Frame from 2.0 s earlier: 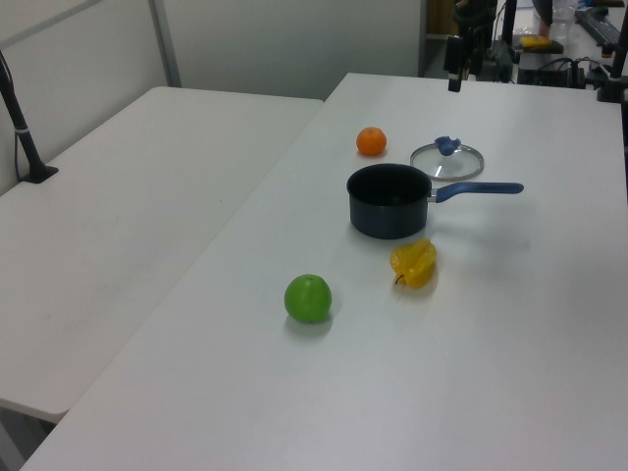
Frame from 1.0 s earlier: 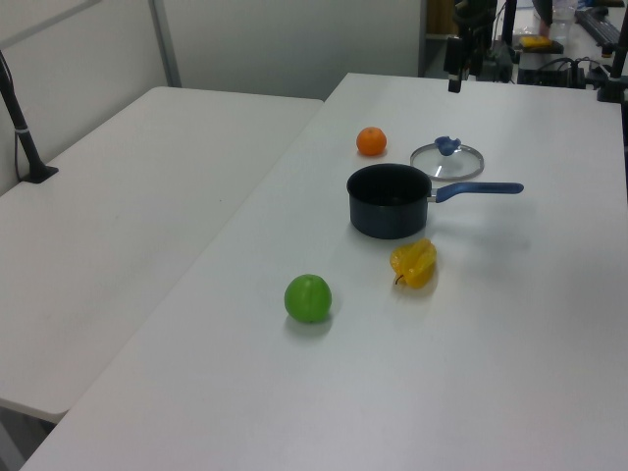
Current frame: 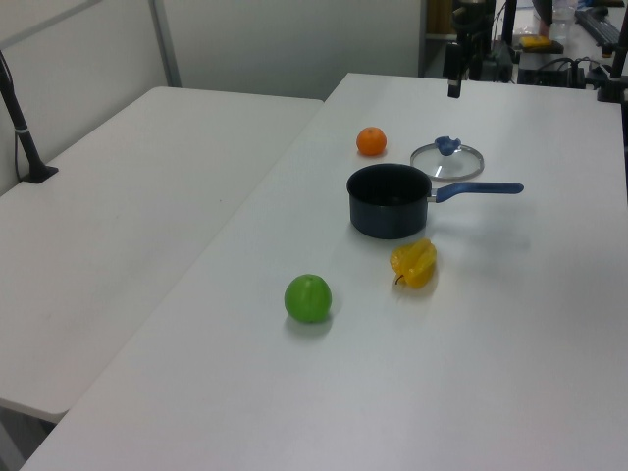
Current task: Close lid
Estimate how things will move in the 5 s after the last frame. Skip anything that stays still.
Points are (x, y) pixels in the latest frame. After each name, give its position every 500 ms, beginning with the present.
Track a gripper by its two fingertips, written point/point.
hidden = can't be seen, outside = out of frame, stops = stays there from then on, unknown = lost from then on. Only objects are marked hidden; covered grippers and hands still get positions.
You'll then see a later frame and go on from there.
gripper: (473, 81)/(453, 97) (472, 72)/(454, 87) (473, 71)/(456, 86) (488, 67)/(469, 81) (490, 73)/(471, 88) (484, 88)/(465, 102) (465, 123)/(449, 139) (458, 125)/(443, 141) (455, 132)/(441, 149) (454, 135)/(442, 149) (454, 137)/(442, 150)

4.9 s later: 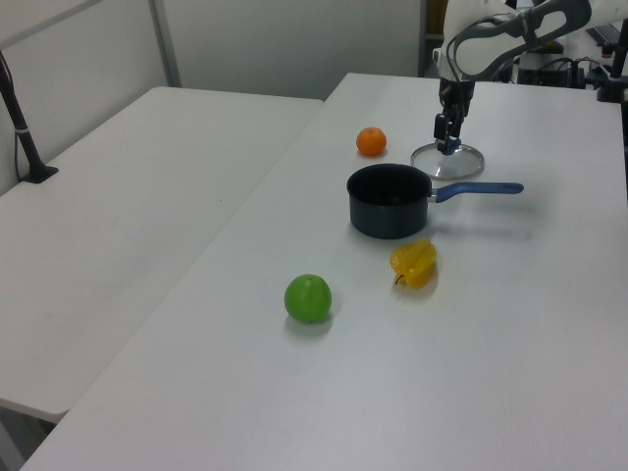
glass lid with blue knob: (447, 160) (449, 151) (453, 135) (441, 127) (414, 143) (401, 164) (394, 175) (390, 181) stops
gripper: (454, 137)/(442, 150) (453, 134)/(443, 145) (459, 112)/(449, 122) (449, 100)/(439, 110) (417, 118)/(408, 129) (404, 142)/(397, 155) (395, 148)/(388, 162) (392, 156)/(385, 171) (391, 157)/(384, 172) (399, 133)/(386, 155) (446, 92)/(426, 110)

